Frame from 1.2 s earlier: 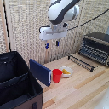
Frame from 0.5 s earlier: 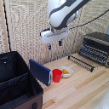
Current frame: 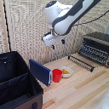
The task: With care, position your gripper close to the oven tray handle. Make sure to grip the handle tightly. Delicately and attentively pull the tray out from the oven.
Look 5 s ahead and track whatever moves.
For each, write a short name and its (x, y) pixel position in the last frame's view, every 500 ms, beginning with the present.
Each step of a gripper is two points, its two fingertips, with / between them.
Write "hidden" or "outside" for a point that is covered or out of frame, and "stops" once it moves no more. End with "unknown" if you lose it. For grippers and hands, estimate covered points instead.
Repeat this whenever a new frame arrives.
gripper: (63, 44)/(54, 48) (66, 44)/(59, 50) (69, 46)/(63, 53) (70, 45)/(65, 53) (76, 44)/(72, 51) (84, 44)/(80, 51) (91, 45)/(86, 52) (95, 47)/(90, 54) (96, 49)/(91, 56) (96, 50)/(93, 54) (95, 50)/(95, 51)

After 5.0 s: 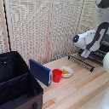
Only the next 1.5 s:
dark metal oven tray: (101, 49) (100, 49) (97, 51) (95, 52)
gripper: (95, 50)/(95, 51) (93, 51)/(92, 52) (87, 53)/(86, 54) (86, 53)/(85, 55)

